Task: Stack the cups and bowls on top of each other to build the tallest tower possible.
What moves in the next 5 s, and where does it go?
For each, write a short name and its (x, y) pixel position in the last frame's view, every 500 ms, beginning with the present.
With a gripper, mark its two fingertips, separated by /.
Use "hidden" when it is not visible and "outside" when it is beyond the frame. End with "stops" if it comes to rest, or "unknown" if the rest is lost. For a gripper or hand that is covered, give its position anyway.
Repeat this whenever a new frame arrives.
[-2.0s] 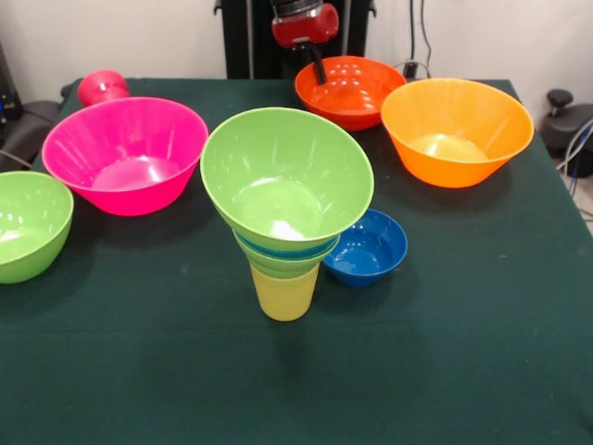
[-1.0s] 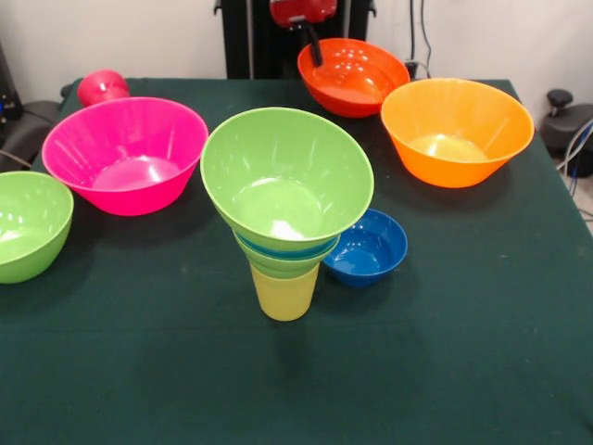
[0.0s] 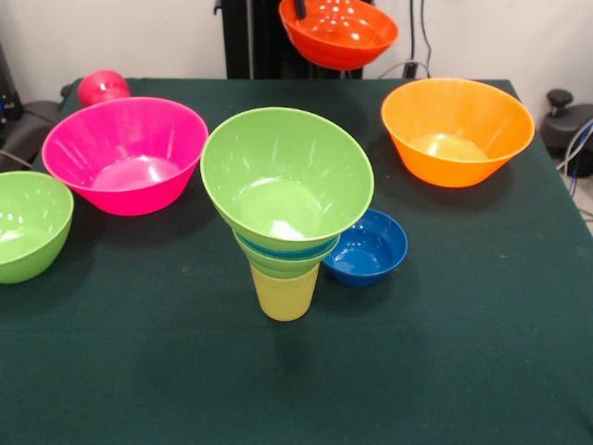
red-orange bowl: (338, 30) (337, 17) (329, 19) (328, 30) (311, 40) (272, 47) (260, 48) (243, 57) (240, 58) (220, 55) (184, 51)
robot gripper: (296, 18)/(302, 18) outside outside (272, 14)/(279, 14) (254, 24)/(261, 24) (212, 30)/(219, 29) (197, 28)/(204, 27) (178, 37)/(186, 36) (173, 40)/(181, 39) (149, 34)/(158, 33) (111, 29)/(120, 28)

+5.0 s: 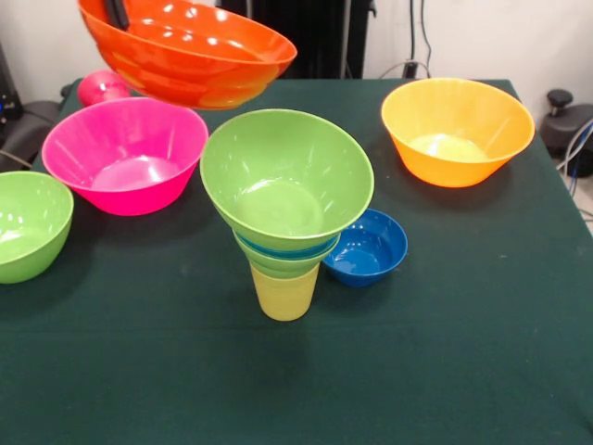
red-orange bowl: (186, 51) (162, 54) (196, 62) (240, 73) (289, 85) (298, 88) (295, 104) (299, 118) (303, 123) (302, 128) (299, 134)
robot gripper: (113, 29)/(122, 28) (91, 31)/(100, 29) (122, 42)/(131, 40) (162, 55)/(172, 53) (208, 70)/(217, 68) (216, 74)/(225, 72) (218, 91)/(227, 89) (224, 105)/(233, 103) (229, 111)/(238, 109) (230, 115)/(239, 114) (230, 121)/(239, 119)

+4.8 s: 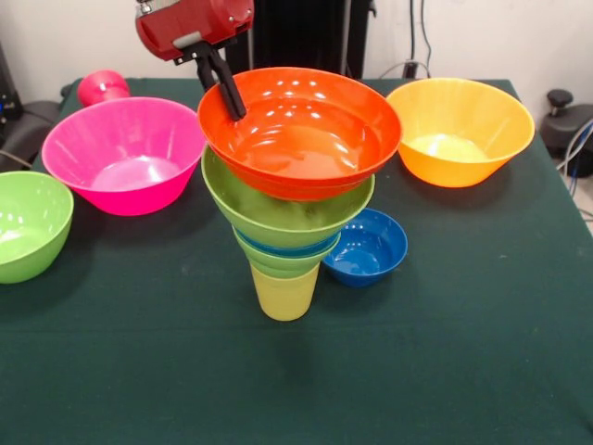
red-orange bowl: (299, 133) (299, 137) (298, 141) (294, 143) (290, 143) (286, 143) stops
robot gripper: (230, 120)/(239, 118) (231, 123)/(240, 121) (230, 126)/(239, 124) (228, 127)/(237, 125) (224, 128)/(233, 127) (221, 129)/(229, 128) (221, 130)/(229, 129) (209, 128)/(235, 127) (197, 126)/(241, 126) (195, 127)/(240, 126) (192, 112)/(237, 106)

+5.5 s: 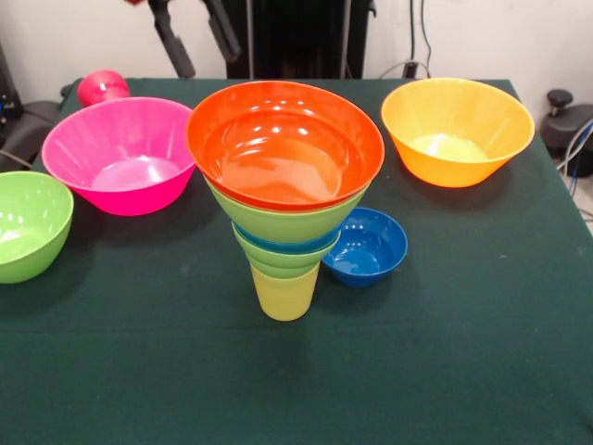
robot gripper: (187, 76)/(233, 59) (180, 21)/(225, 0) outside (221, 40)/(273, 28) (269, 56)/(322, 49) (301, 52)/(354, 47) (301, 34)/(351, 32) (283, 29)/(324, 31) (279, 43)/(313, 49) (270, 67)/(301, 74) (269, 84)/(298, 93)

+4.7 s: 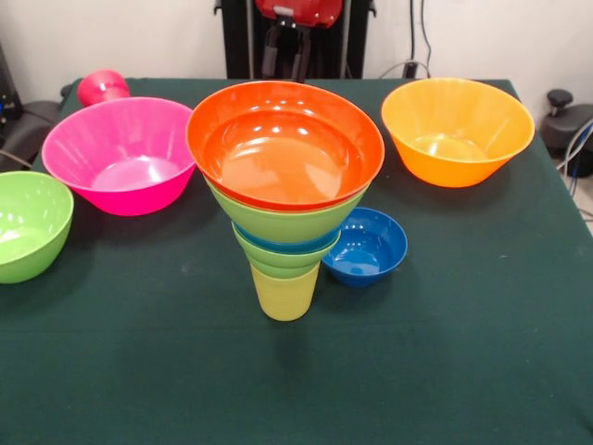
robot gripper: (267, 78)/(296, 86) (271, 88)/(300, 97) (284, 90)/(313, 98) (307, 89)/(332, 97) (342, 96)/(349, 106) (410, 71)/(426, 80) (450, 25)/(471, 32) (441, 14)/(463, 20) (413, 34)/(438, 41) (396, 51)/(421, 61) (383, 60)/(406, 72)

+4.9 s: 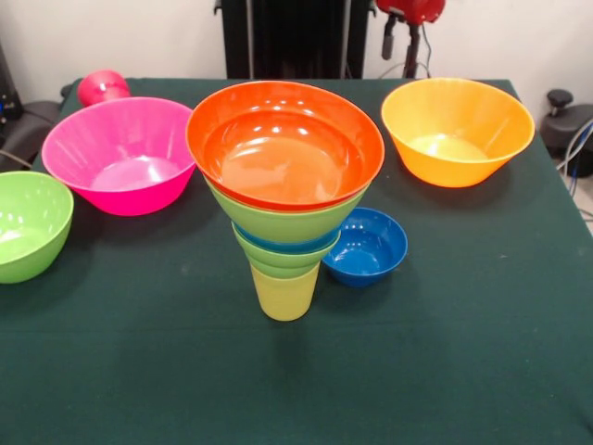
robot gripper: (385, 58)/(410, 70) (371, 68)/(391, 80) (369, 74)/(386, 84) (383, 65)/(397, 75) (408, 52)/(421, 62) (444, 59)/(463, 69) (453, 73)/(475, 85) (429, 84)/(449, 98) (412, 86)/(431, 99) (409, 79)/(424, 88) (415, 71)/(432, 80)

